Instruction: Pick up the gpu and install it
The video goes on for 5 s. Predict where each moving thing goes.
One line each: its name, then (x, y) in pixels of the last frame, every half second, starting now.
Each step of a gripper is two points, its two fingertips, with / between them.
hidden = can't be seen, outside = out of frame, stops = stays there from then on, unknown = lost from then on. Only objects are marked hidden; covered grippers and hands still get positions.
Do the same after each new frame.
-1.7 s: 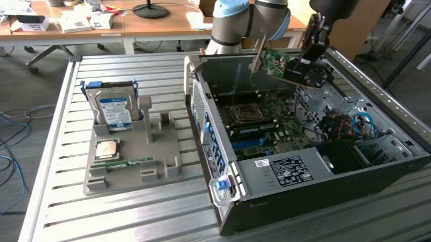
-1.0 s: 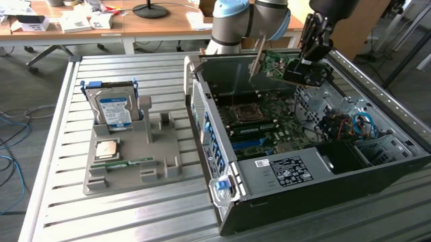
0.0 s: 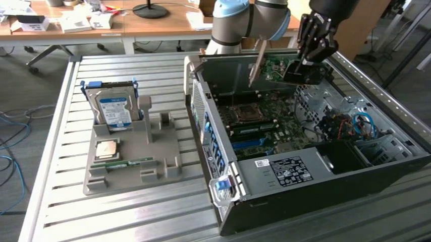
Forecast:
green graphics card with black cooler: (290, 69) (290, 70) (289, 71) (289, 72) (288, 73) (286, 75) (284, 77) (283, 79) (281, 80) (280, 82) (278, 84)
gripper: (298, 66)/(300, 70) (297, 66)/(300, 71) (297, 67)/(300, 71) (296, 67)/(300, 71) (296, 68)/(299, 72) (294, 69)/(298, 74) (291, 72)/(295, 76) (289, 75)/(292, 79) (287, 77)/(290, 82) stops

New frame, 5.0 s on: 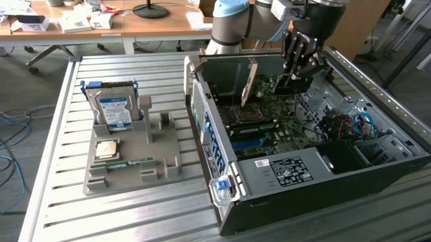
green graphics card with black cooler: (278, 84) (278, 86) (277, 88) (276, 90) (277, 92) (277, 95) (276, 96) (275, 97) (273, 98) (272, 100) (270, 102)
gripper: (285, 79)/(288, 84) (284, 82)/(287, 87) (283, 85)/(286, 90) (282, 86)/(285, 91) (283, 88)/(286, 93) (284, 90)/(287, 95) (284, 90)/(287, 95) (282, 91)/(286, 96) (281, 93)/(284, 98) (280, 95)/(283, 100) (278, 97)/(281, 102)

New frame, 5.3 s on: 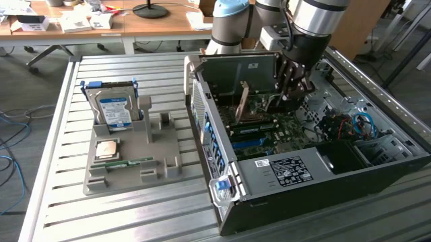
green graphics card with black cooler: (269, 104) (269, 104) (269, 105) (269, 106) (268, 108) (268, 109) (267, 110) (267, 112) stops
gripper: (277, 98)/(280, 103) (277, 99)/(280, 104) (277, 100)/(280, 105) (277, 102)/(280, 107) (277, 103)/(280, 108) (276, 105)/(279, 110) (276, 105)/(279, 110) (275, 107)/(278, 112) stops

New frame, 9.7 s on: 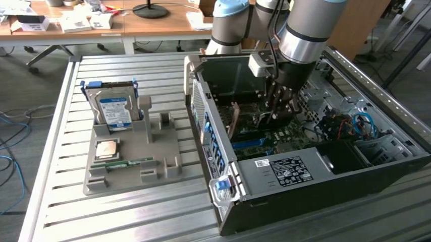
green graphics card with black cooler: (260, 121) (259, 121) (258, 123) (257, 124) (256, 125) (255, 126) (255, 127) stops
gripper: (268, 116)/(271, 121) (268, 116)/(270, 121) (266, 117)/(269, 122) (264, 119)/(267, 124) (264, 120)/(266, 125) (263, 121)/(266, 126) (263, 121)/(266, 126) (262, 122)/(264, 127) stops

